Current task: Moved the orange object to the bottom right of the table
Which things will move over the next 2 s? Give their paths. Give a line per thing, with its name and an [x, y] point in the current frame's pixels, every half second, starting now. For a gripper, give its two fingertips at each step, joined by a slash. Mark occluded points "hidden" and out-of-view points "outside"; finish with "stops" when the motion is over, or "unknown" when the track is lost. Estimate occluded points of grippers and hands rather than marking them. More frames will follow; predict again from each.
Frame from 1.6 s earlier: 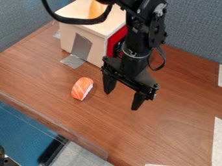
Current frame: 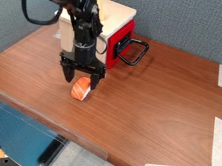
orange salmon sushi toy: [82, 89] [86, 86] [89, 84] [110, 100] [125, 124]
black robot gripper: [69, 82]/[93, 89] [75, 84]/[95, 90] [80, 86]/[98, 92] [101, 102]/[119, 108] [117, 126]/[134, 134]

